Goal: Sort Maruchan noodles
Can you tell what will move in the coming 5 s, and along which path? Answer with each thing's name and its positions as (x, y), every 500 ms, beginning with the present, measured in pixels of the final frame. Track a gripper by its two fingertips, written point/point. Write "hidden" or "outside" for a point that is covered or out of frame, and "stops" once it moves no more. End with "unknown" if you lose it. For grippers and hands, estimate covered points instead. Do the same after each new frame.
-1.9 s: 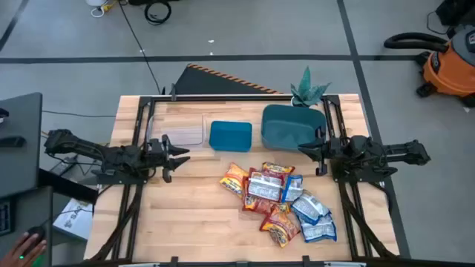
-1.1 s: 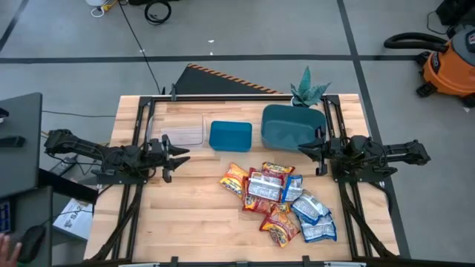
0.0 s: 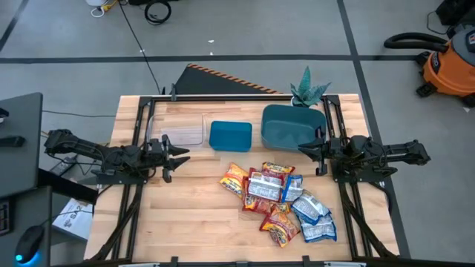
robot's left gripper: (190, 151)/(191, 158) (190, 151)/(191, 158) (190, 151)/(191, 158) (185, 140)/(186, 146) (184, 136)/(185, 141) (205, 149)/(206, 155) (224, 166)/(223, 173) (217, 179)/(216, 185) (220, 180)/(220, 187) (221, 181)/(221, 184) (217, 177)/(217, 178)

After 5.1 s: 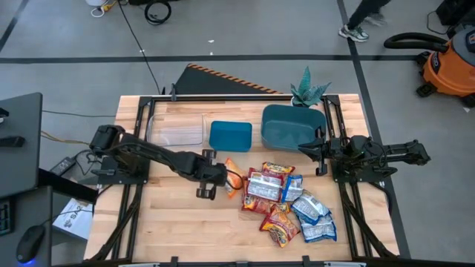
orange noodle packet: (232, 178) (209, 162) (195, 139) (187, 128) (185, 132) (187, 133) hidden (187, 133) stops
robot's left gripper: (214, 173)/(214, 174) (198, 146)/(199, 146) (176, 114)/(176, 114) (175, 121)/(176, 121) (173, 126)/(175, 128) (182, 122)/(185, 127) (214, 147)/(215, 153) (230, 178)/(229, 184) (248, 199)/(246, 205) (244, 199)/(242, 205) (244, 210)/(241, 215)

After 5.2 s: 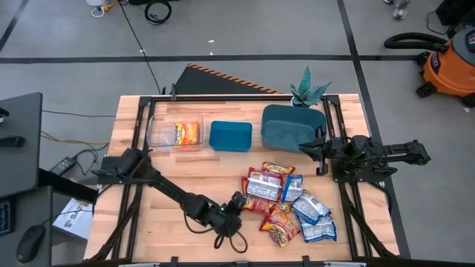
red noodle packet: (258, 197) (258, 195) (256, 194) (256, 194) (258, 175) (260, 155) (263, 139) (268, 136) (274, 132) stops
robot's left gripper: (245, 209)/(241, 213) (245, 203)/(242, 206) (240, 195)/(239, 200) (241, 195)/(240, 199) (237, 195)/(237, 195) (249, 171)/(249, 171) (269, 121)/(270, 122) (279, 112)/(279, 112) (276, 120)/(276, 121) (267, 116)/(267, 123) (257, 166)/(254, 172)

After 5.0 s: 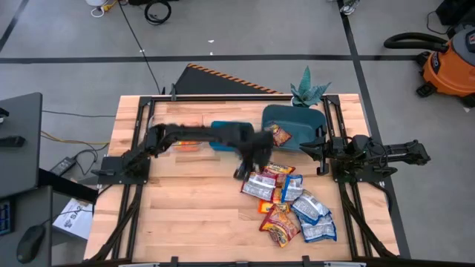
red noodle packet with white label: (259, 185) (259, 185) (259, 185) (258, 185) (265, 171) (272, 148) (280, 130) (288, 133) stops
robot's left gripper: (257, 166)/(254, 172) (263, 177)/(261, 184) (266, 182)/(264, 189) (265, 182)/(264, 185) (269, 168)/(269, 168) (282, 126)/(282, 127) (279, 122)/(279, 123) (276, 122)/(275, 130) (259, 164)/(257, 171) (253, 171)/(251, 177) (255, 182)/(253, 188)

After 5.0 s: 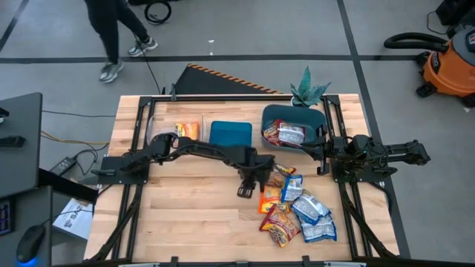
red noodle packet: (276, 174) (277, 174) (277, 174) (279, 171) (283, 160) (288, 148) (294, 132) (292, 122) (286, 121) stops
robot's left gripper: (255, 182)/(253, 188) (256, 182)/(257, 188) (258, 177)/(259, 182) (260, 176)/(260, 180) (260, 175)/(260, 175) (277, 160)/(277, 160) (294, 123)/(294, 124) (280, 125)/(280, 127) (276, 143)/(273, 152) (258, 198)/(253, 205) (262, 226)/(259, 234)

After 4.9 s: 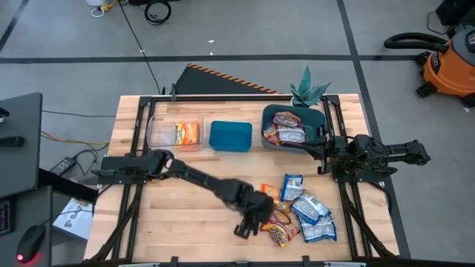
red noodle packet: (280, 226) (280, 226) (280, 226) (280, 226) (280, 226) (282, 218) (284, 195) (285, 157) (290, 128) (287, 127) (284, 131)
robot's left gripper: (260, 221)/(257, 229) (266, 225)/(266, 234) (265, 222)/(267, 231) (264, 222)/(266, 231) (265, 223)/(266, 227) (272, 216)/(272, 217) (279, 188)/(279, 189) (284, 147)/(285, 148) (289, 117)/(290, 118) (283, 114)/(284, 114) (276, 120)/(278, 124)

